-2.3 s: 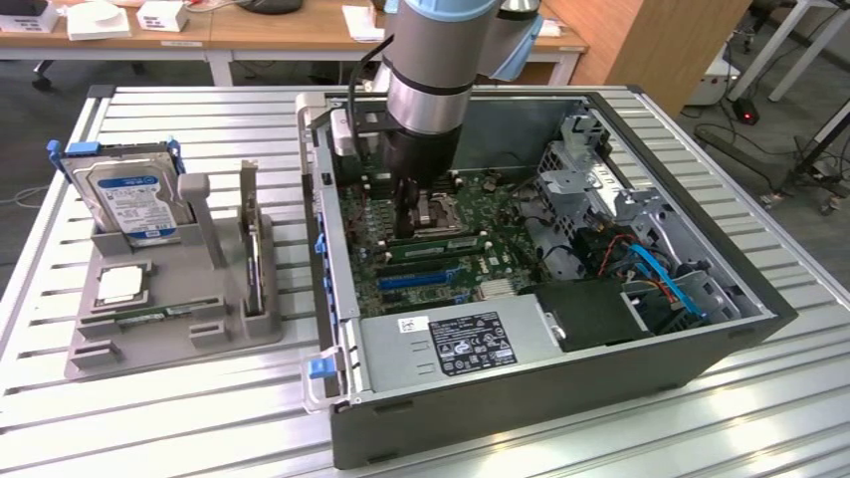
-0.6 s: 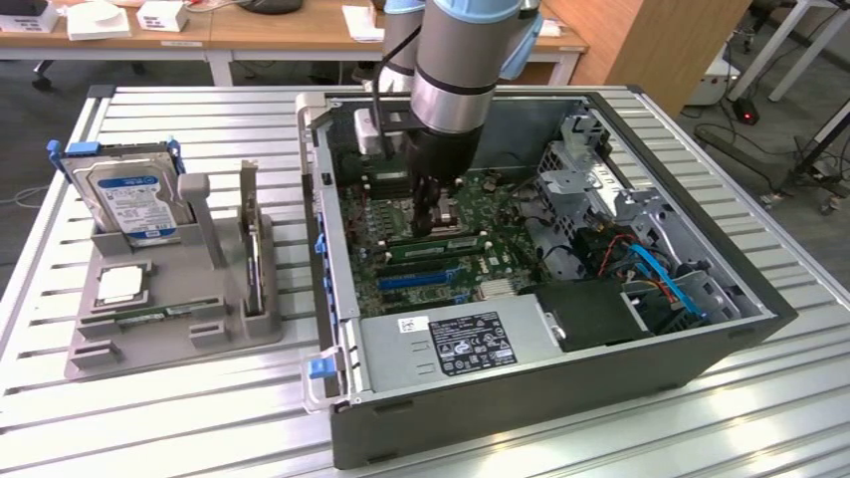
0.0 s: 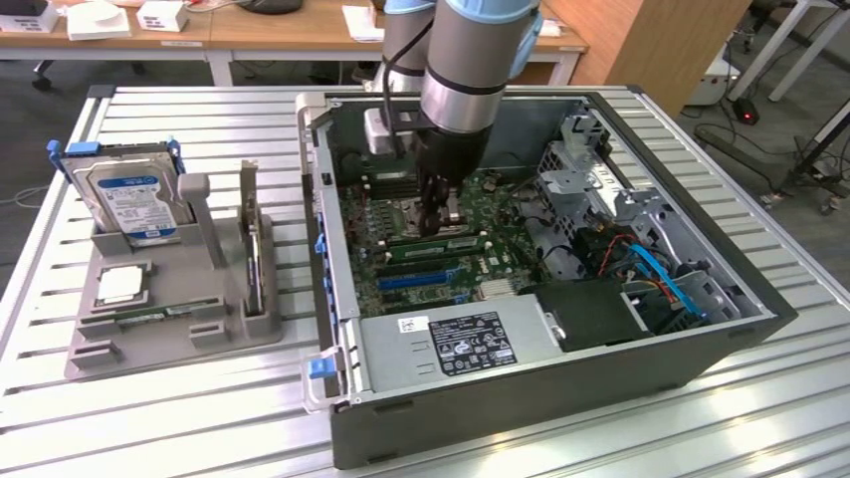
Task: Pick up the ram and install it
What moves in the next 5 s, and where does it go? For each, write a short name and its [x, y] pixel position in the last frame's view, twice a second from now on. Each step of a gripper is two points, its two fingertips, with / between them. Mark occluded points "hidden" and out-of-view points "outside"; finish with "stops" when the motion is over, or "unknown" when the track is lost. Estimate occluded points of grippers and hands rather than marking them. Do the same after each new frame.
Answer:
gripper: [427, 232]/[427, 232] [433, 231]/[433, 231] [441, 231]/[441, 231] [447, 230]/[447, 230] stops

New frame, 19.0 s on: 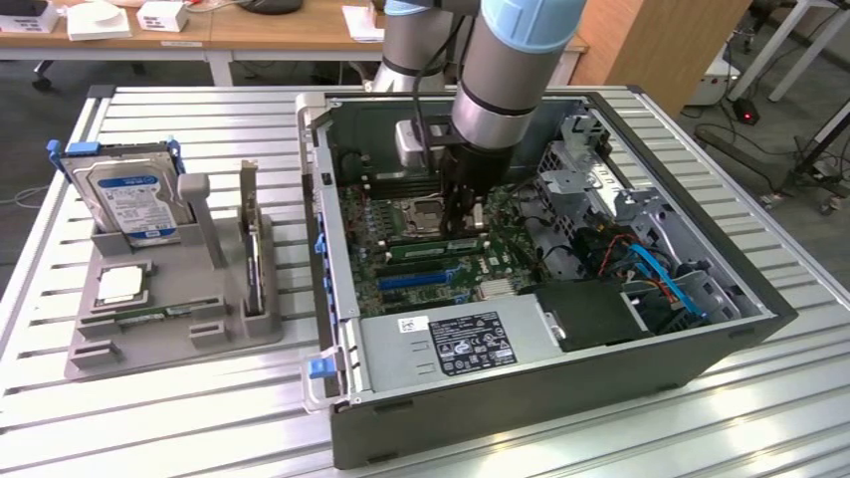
gripper: [448, 232]/[448, 232] [448, 229]/[448, 229] [449, 226]/[449, 226] [452, 215]/[452, 215] stops

